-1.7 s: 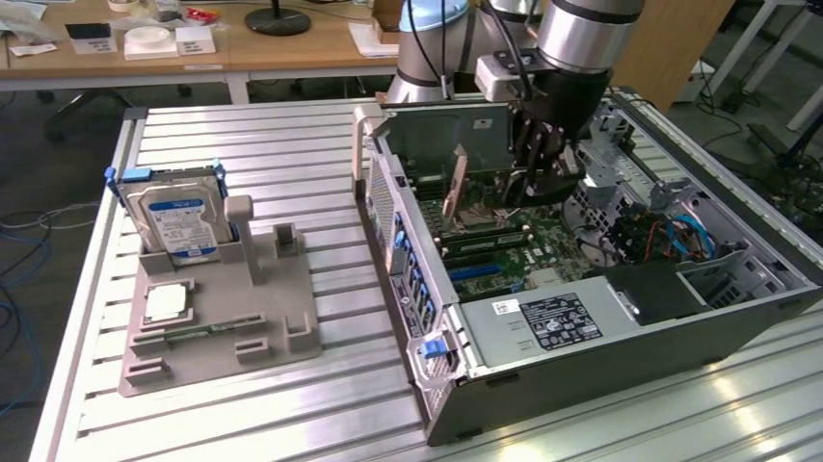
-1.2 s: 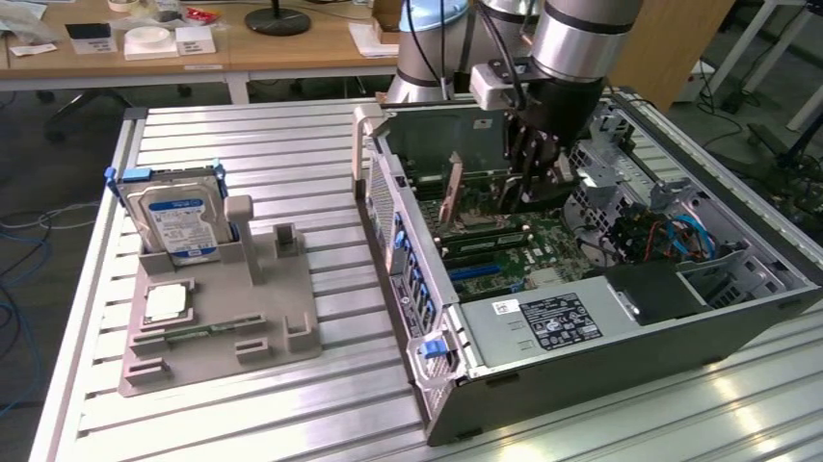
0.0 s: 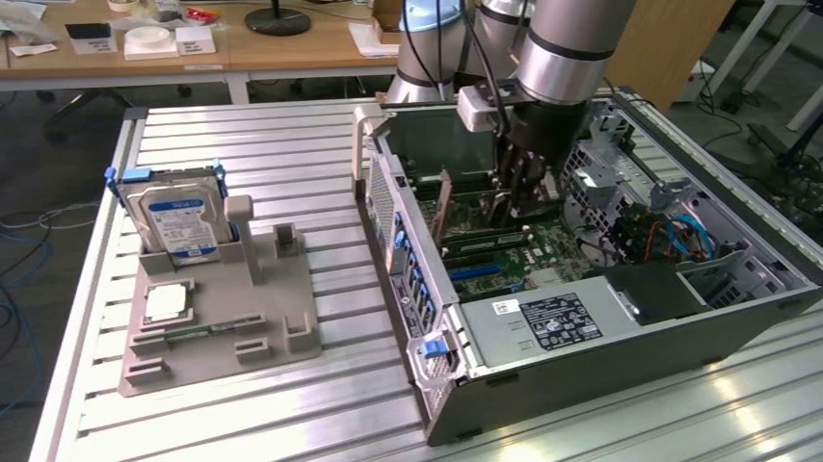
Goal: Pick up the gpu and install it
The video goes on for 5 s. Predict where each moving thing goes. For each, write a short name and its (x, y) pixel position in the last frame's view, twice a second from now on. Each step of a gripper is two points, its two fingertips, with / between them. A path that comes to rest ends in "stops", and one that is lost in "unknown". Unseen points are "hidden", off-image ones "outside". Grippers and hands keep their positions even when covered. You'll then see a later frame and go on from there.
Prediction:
graphics card with metal bracket: (496, 213) (495, 217) (495, 221) (494, 225) (492, 230) (491, 235) (490, 238) (488, 242) (486, 246) stops
gripper: (500, 216)/(506, 227) (499, 219)/(505, 230) (499, 220)/(504, 231) (498, 227)/(503, 238) (494, 232)/(500, 243) (491, 237)/(497, 248) (491, 239)/(496, 250) (487, 241)/(493, 252) (485, 246)/(490, 257) (485, 250)/(490, 261) (482, 252)/(487, 263)

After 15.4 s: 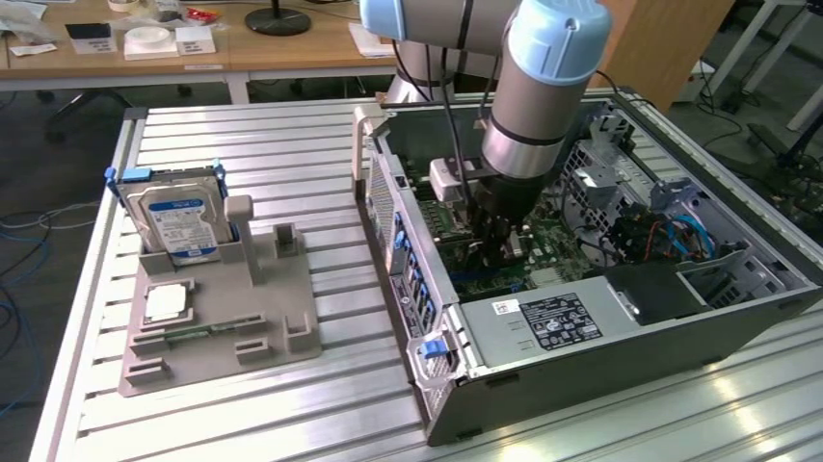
gripper: (475, 259)/(479, 270) (474, 260)/(479, 271) (474, 260)/(478, 271) (473, 261)/(478, 272) (472, 264)/(477, 275) (472, 266)/(476, 276) (471, 266)/(476, 277) (471, 263)/(477, 278) (471, 257)/(479, 276) (475, 247)/(483, 266) (478, 238)/(487, 257)

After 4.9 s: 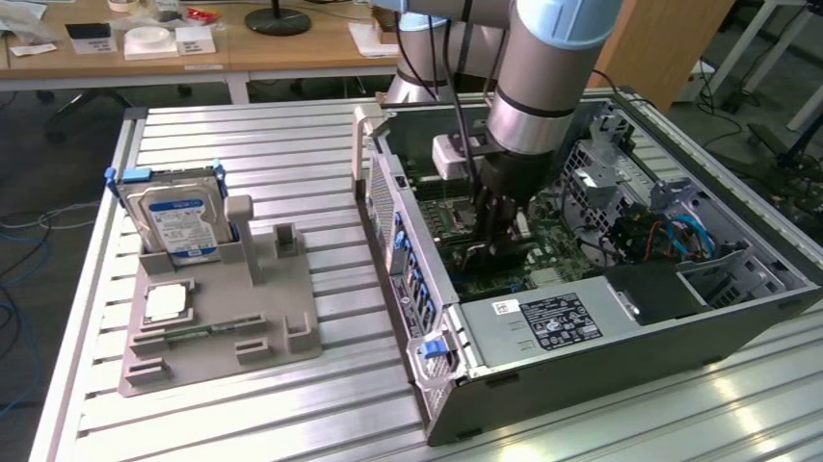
gripper: (478, 239)/(486, 258) (480, 233)/(488, 253) (481, 229)/(490, 249) (483, 234)/(488, 245) (485, 239)/(485, 239) (485, 239)/(485, 239) (485, 239)/(485, 239) (485, 239)/(485, 239) (481, 240)/(481, 240) (475, 241)/(475, 241) (467, 242)/(467, 242)

